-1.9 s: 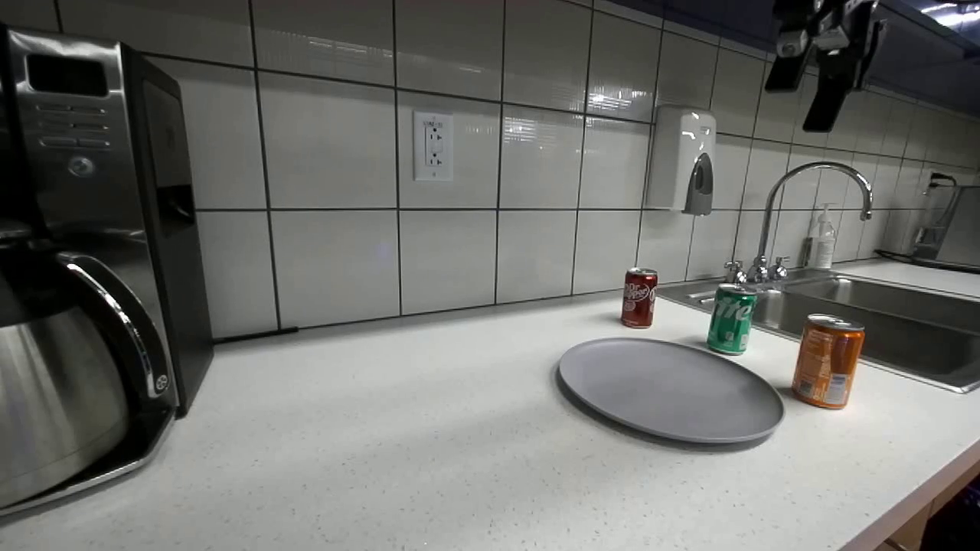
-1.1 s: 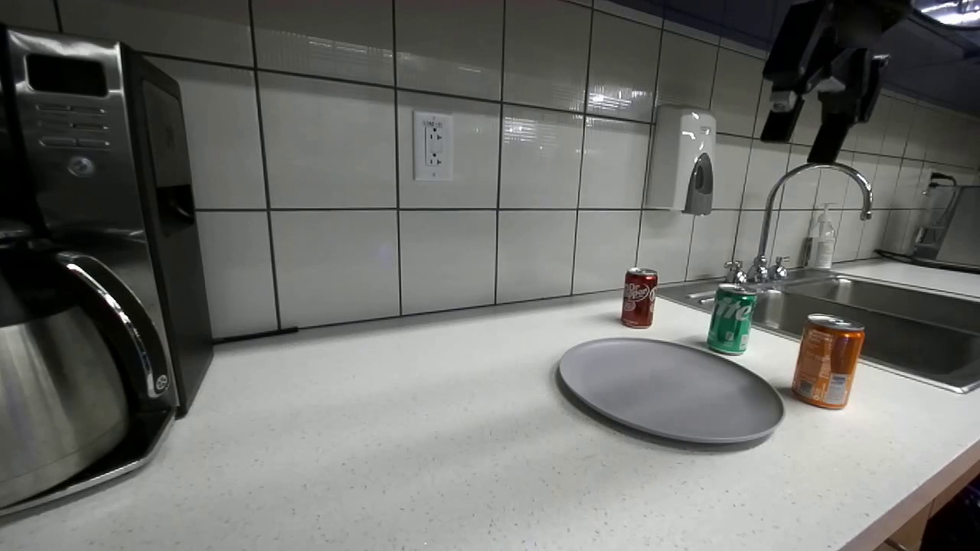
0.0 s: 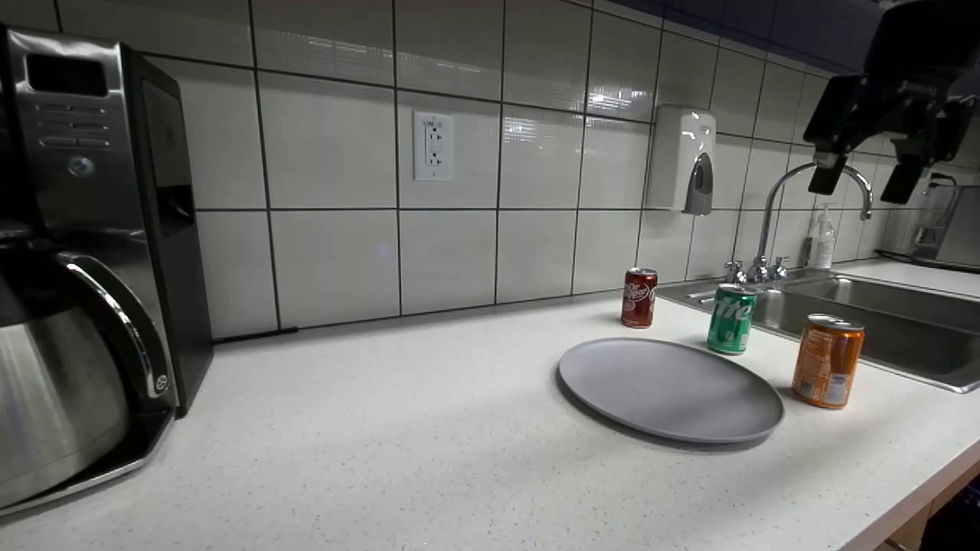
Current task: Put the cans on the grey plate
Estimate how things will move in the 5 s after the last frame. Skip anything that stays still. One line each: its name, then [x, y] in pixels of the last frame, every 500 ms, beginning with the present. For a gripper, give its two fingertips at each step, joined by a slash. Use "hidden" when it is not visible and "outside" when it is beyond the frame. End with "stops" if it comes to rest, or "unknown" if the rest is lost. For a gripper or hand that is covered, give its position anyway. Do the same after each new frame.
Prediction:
orange soda can: [827, 361] [827, 361] [827, 361] [827, 361] [827, 361] [827, 361] [827, 361] [827, 361] [827, 361] [824, 364] [809, 346]
gripper: [888, 201]/[824, 195] [868, 230]/[805, 224] [865, 272]/[801, 268] [873, 294]/[808, 290] [874, 309]/[807, 306] [870, 323]/[804, 321] [855, 331]/[792, 331] [850, 338]/[787, 338] [849, 341]/[789, 341] [845, 350]/[800, 350] [835, 329]/[791, 330]

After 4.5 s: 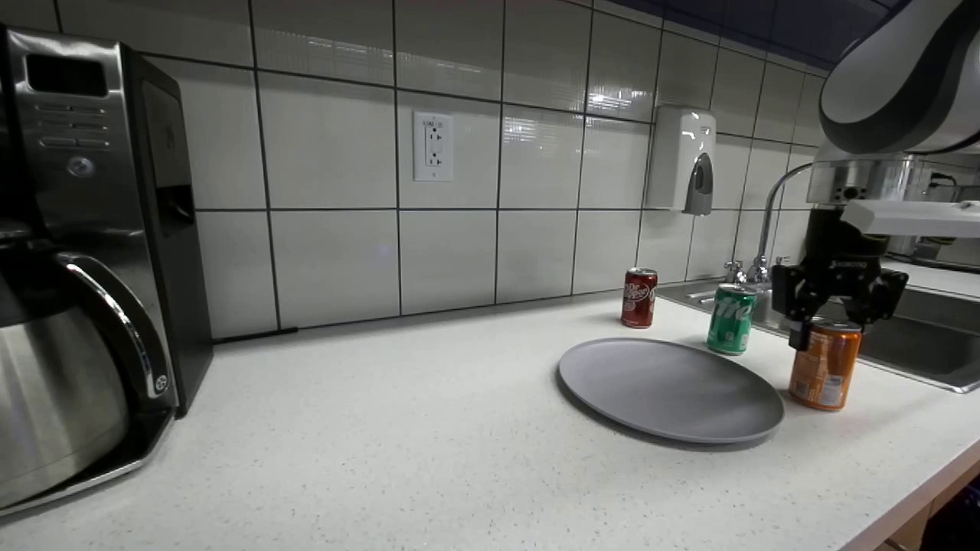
orange soda can: [824, 364] [807, 345] [769, 329] [717, 318] [662, 318] [625, 327] [608, 334] stops
gripper: [845, 350]/[801, 350] [834, 327]/[789, 328] [798, 312]/[756, 314] [734, 301]/[695, 304] [674, 303]/[638, 308] [641, 314]/[606, 318] [622, 319]/[587, 325] [625, 302]/[573, 307] [639, 261]/[586, 263] [673, 241]/[620, 241] [726, 247]/[673, 248]

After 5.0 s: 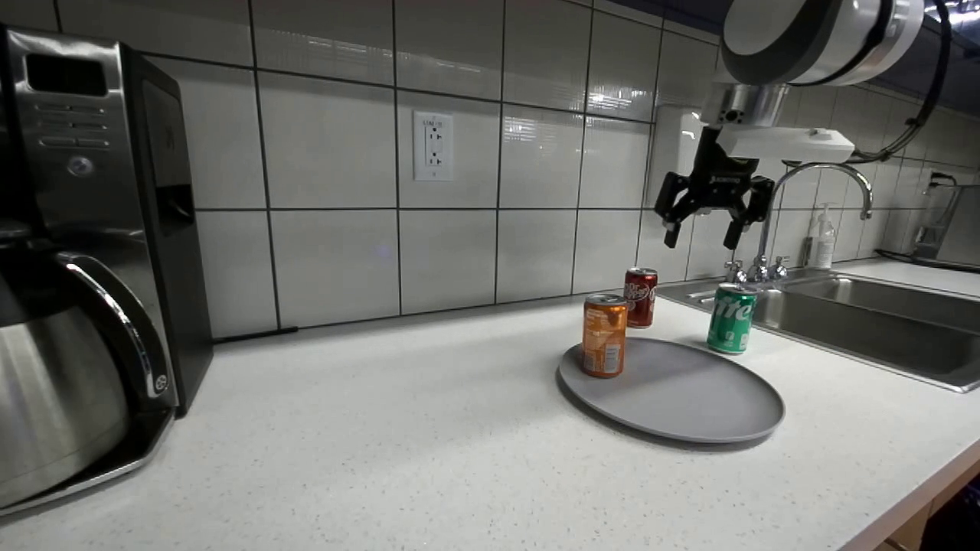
gripper: [726, 247]/[673, 248] [763, 258]/[707, 258] [776, 265]/[719, 265] [778, 275]/[721, 275] [769, 281]/[713, 280] [769, 290]/[713, 289] [766, 296]/[710, 294] [760, 300]/[706, 299] [750, 306]/[714, 305] [750, 304]/[714, 303] [748, 293]/[712, 292]

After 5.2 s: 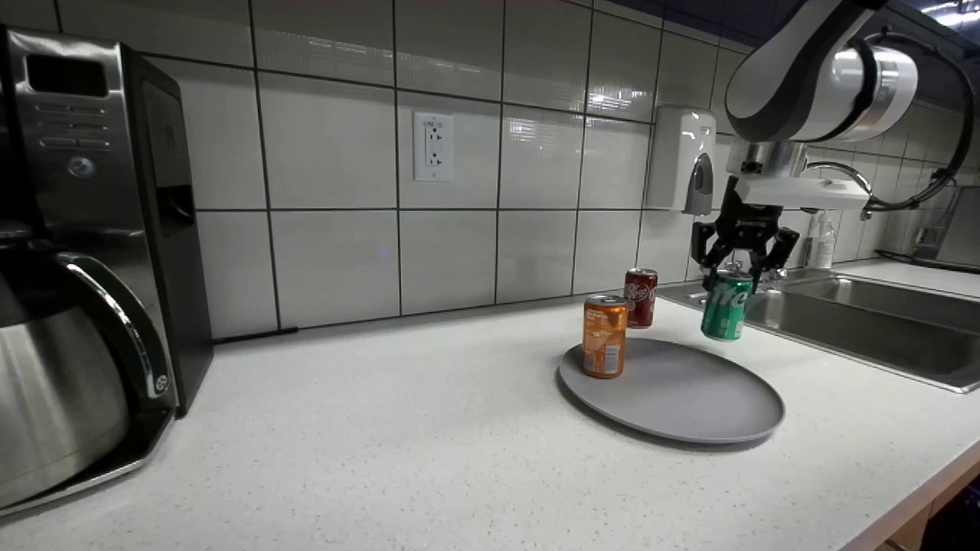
green Sprite can: [726, 306] [709, 304] [691, 304] [672, 310] [667, 317] [662, 328] stops
gripper: [746, 292]/[710, 290] [738, 285]/[701, 283] [711, 287]/[675, 286] [691, 293]/[656, 293] [685, 300]/[651, 301] [678, 310]/[645, 312] [683, 298]/[633, 301] [683, 281]/[634, 282] [692, 266]/[643, 266] [692, 260]/[645, 260] [684, 263]/[638, 264]

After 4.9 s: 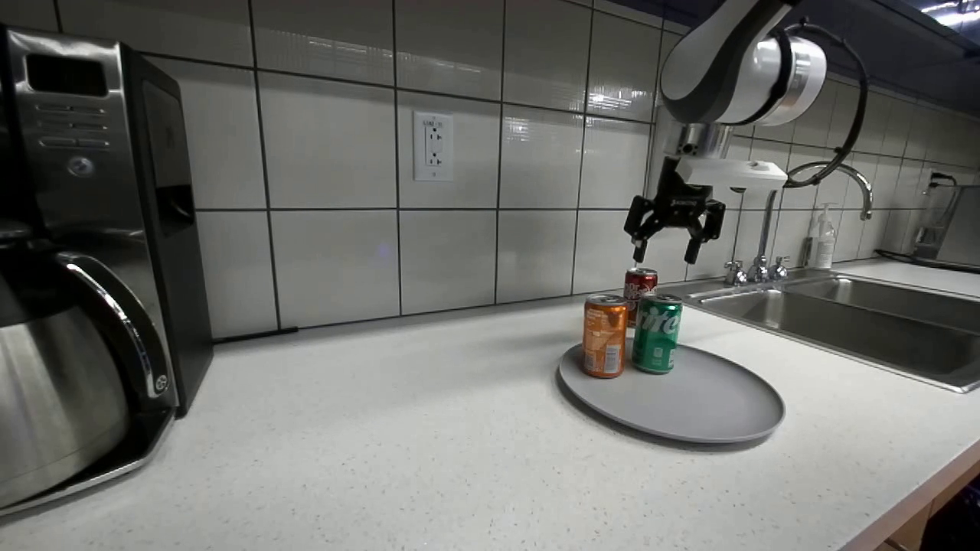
dark red Dr Pepper can: [639, 297] [639, 297] [639, 297] [639, 297] [639, 297] [639, 297] [641, 297] [641, 294] [647, 292] [667, 296] [689, 295]
gripper: [687, 262]/[640, 262] [681, 267]/[636, 268] [679, 270]/[635, 272] [673, 276]/[630, 278] [668, 279]/[626, 282] [666, 281]/[624, 284] [657, 287]/[629, 289] [655, 284]/[627, 286] [662, 279]/[633, 281] [685, 285]/[654, 286] [708, 283]/[674, 282]

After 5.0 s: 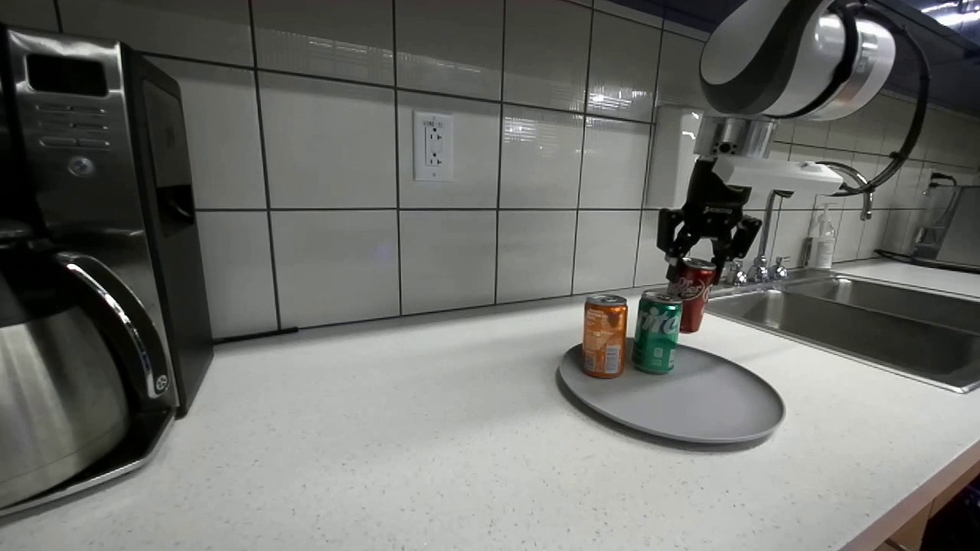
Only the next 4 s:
dark red Dr Pepper can: [689, 295] [712, 298] [706, 310] [698, 322] [704, 340] [713, 359] [718, 370] stops
gripper: [708, 283]/[674, 282] [737, 285]/[699, 283] [741, 291]/[701, 289] [721, 304]/[682, 304] [728, 324]/[689, 326] [737, 341]/[696, 343] [747, 335]/[687, 337] [736, 303]/[676, 303] [737, 291]/[677, 291]

